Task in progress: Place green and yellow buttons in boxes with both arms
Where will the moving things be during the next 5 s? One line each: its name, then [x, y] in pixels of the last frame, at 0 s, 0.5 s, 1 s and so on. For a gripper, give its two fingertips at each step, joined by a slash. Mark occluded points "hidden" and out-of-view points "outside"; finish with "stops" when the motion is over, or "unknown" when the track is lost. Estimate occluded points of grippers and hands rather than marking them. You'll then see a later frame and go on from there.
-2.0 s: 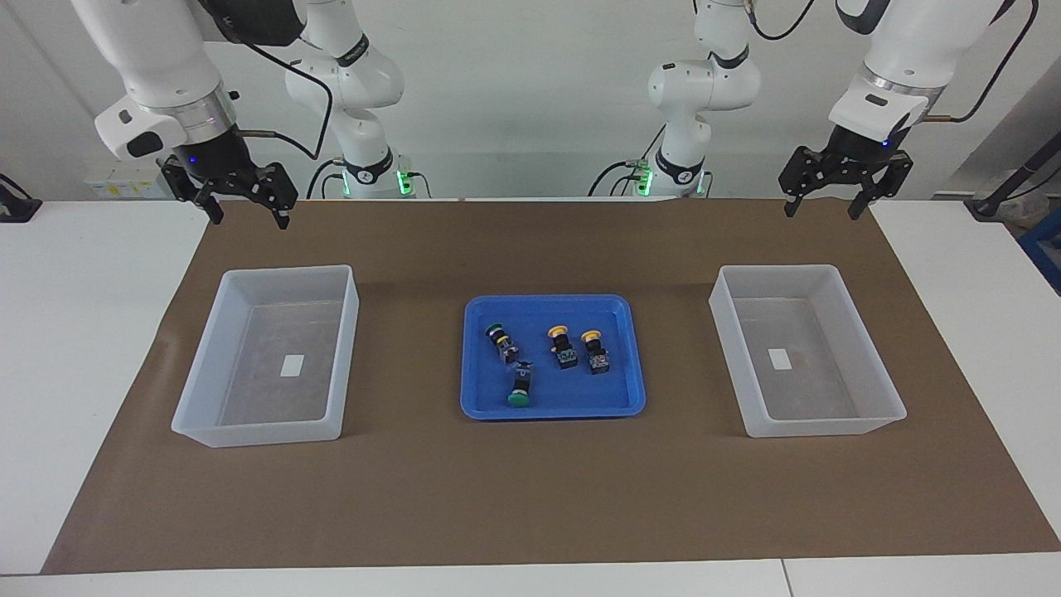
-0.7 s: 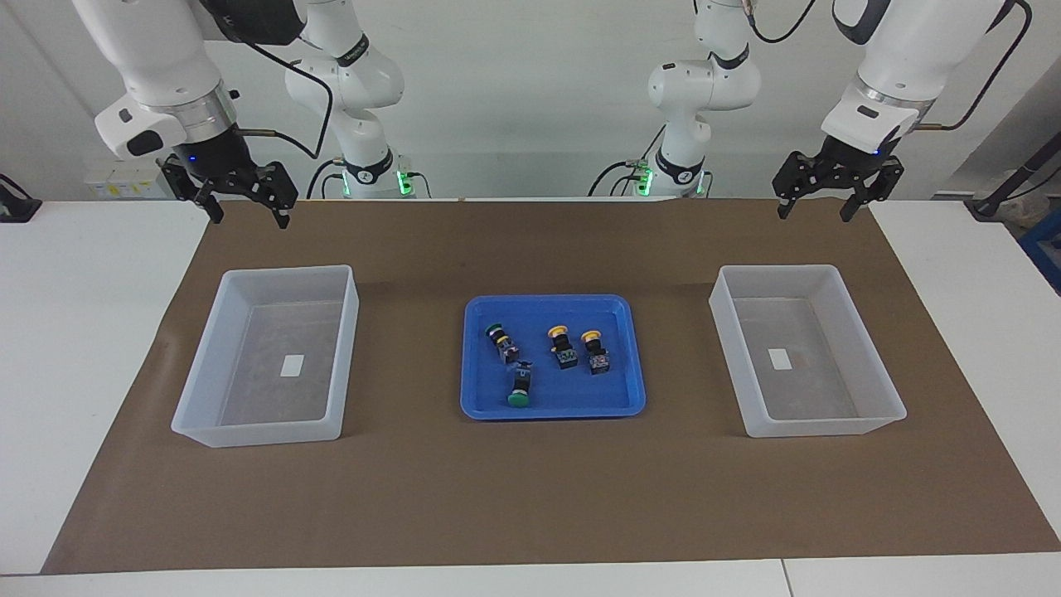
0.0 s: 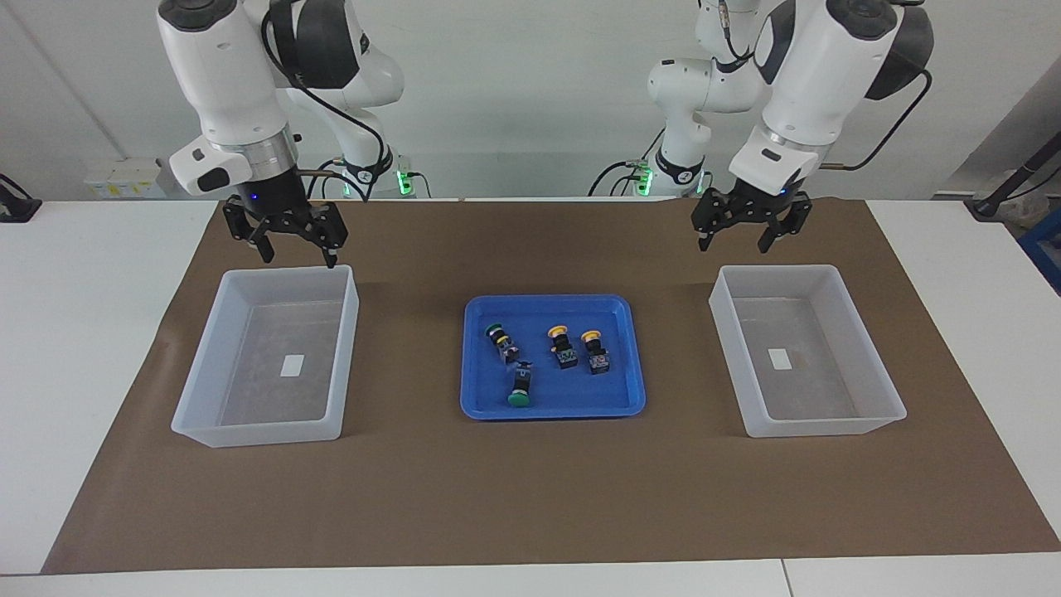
green push button: [502, 343] [502, 343] [502, 343] [502, 343] [502, 343] [502, 343] [502, 343] [502, 343] [489, 340] [418, 322] [352, 321]
yellow push button: [595, 352] [595, 352] [595, 352] [595, 352] [596, 352] [600, 352] [608, 349] [652, 339] [764, 344] [777, 358] [775, 364]
robot's left gripper: [705, 249]/[759, 250] [638, 314]/[688, 312] [598, 342]/[643, 336] [579, 352]/[619, 345] [585, 358]/[617, 352] [591, 361]/[611, 357] [595, 359]/[615, 355] [659, 342]/[681, 336] [768, 344]/[791, 343] [780, 361]/[802, 363] [761, 368]/[783, 370]
robot's right gripper: [271, 259]/[330, 264] [329, 290]/[385, 294] [408, 318]/[460, 322] [458, 339]/[508, 343] [483, 339]/[531, 339] [482, 344]/[528, 335] [481, 348]/[522, 336] [496, 348]/[511, 343] [493, 346]/[508, 342] [419, 322]/[436, 319] [329, 317]/[347, 316]

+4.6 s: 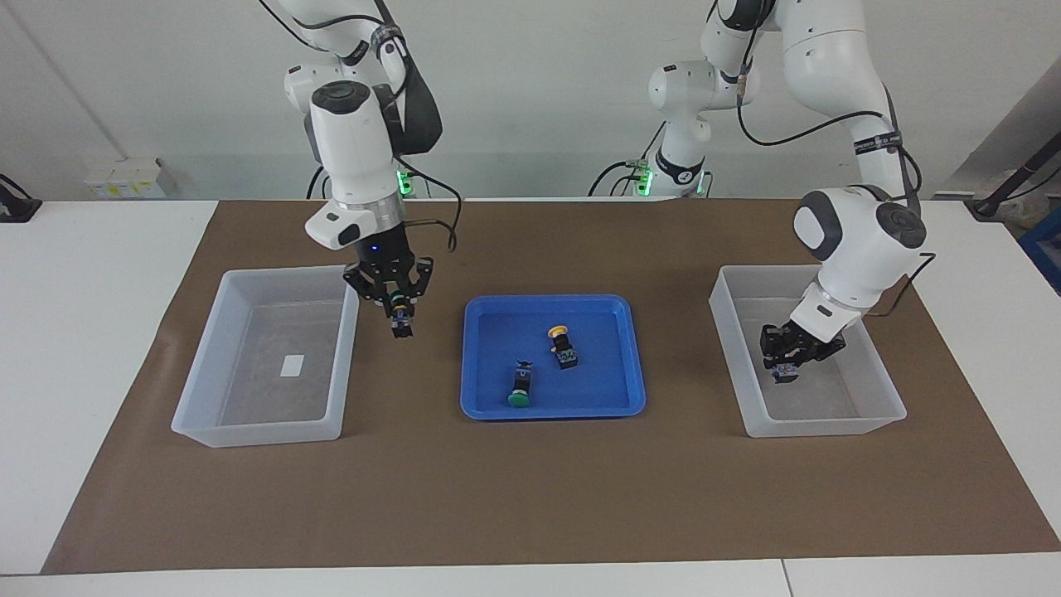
green push button: [400, 317] [335, 322] [270, 328] [259, 343] [270, 372] stops
yellow push button: [562, 347] [562, 347] [562, 347] [562, 347] [562, 347] [562, 347] [562, 347] [563, 347] [565, 347] [615, 346] [764, 342]
robot's left gripper: [772, 365]/[794, 367] [761, 368]/[783, 370] [761, 354]/[805, 359] [704, 330]/[746, 331] [613, 341]/[646, 338] [555, 345]/[585, 341] [553, 356]/[582, 352] [551, 356]/[573, 353] [555, 358]/[575, 355] [624, 349]/[646, 345] [749, 343]/[773, 342]
robot's right gripper: [396, 316]/[414, 314] [308, 319]/[327, 319] [262, 325]/[280, 325] [251, 342]/[269, 342] [264, 372]/[281, 372] [246, 371]/[292, 370] [256, 360]/[307, 362] [327, 365]/[381, 369] [378, 380]/[430, 387] [448, 380]/[497, 387] [497, 382]/[544, 388]

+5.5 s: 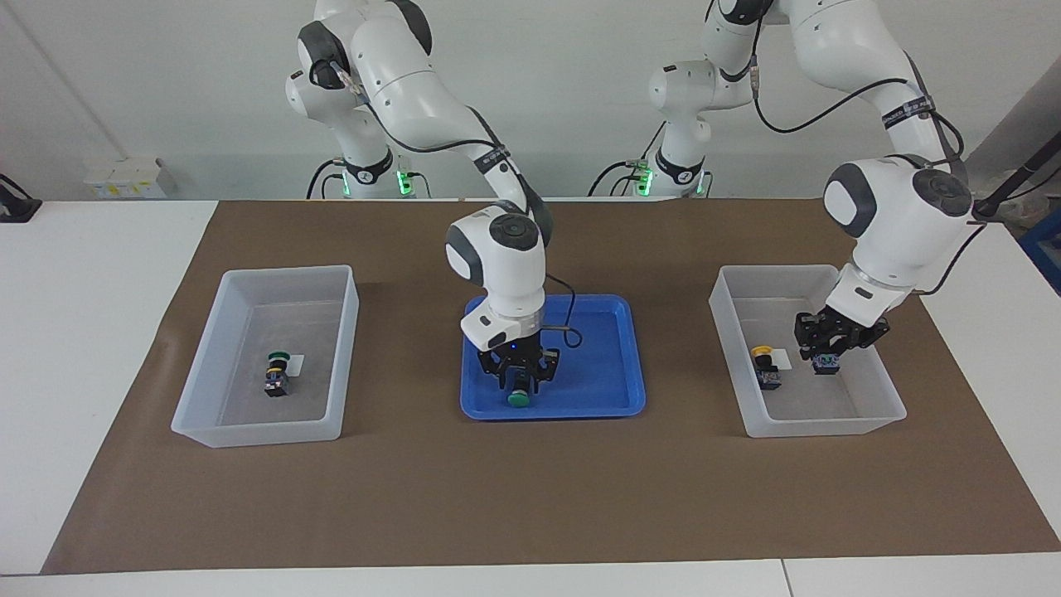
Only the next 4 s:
green push button: [521, 385] [488, 378] [406, 369] [305, 362] [279, 365] [281, 365] [293, 366] stops
robot's left gripper: [809, 357]/[834, 357] [809, 366]/[832, 365] [801, 370]/[834, 369] [822, 350]/[864, 350] [811, 299]/[858, 299] [792, 246]/[841, 244] [785, 219]/[843, 217] [771, 245]/[827, 245] [782, 245]/[836, 244]
robot's right gripper: [503, 386]/[534, 390] [491, 383]/[507, 386] [366, 367]/[383, 371] [289, 363]/[307, 363] [274, 366]/[292, 365] [288, 371]/[306, 368] [267, 372]/[317, 365] [238, 351]/[293, 350] [205, 299]/[266, 302]

